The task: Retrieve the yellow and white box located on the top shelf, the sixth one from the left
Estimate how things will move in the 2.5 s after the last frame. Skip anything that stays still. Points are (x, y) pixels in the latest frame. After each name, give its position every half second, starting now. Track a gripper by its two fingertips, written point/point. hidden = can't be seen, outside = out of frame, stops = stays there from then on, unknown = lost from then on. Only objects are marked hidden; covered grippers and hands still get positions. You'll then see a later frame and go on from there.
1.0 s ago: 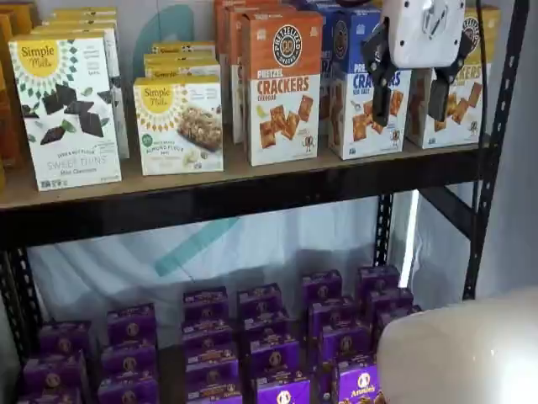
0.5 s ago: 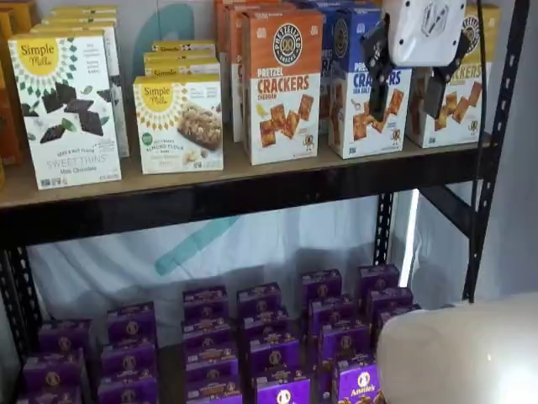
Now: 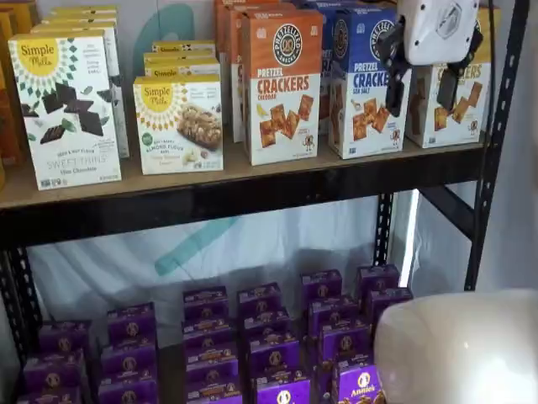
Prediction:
robot gripper with black fingers: (393, 115)/(446, 110) (419, 104)/(467, 100) (433, 93)/(479, 90) (436, 84)/(483, 81) (437, 76)/(485, 73) (434, 69)/(486, 66)

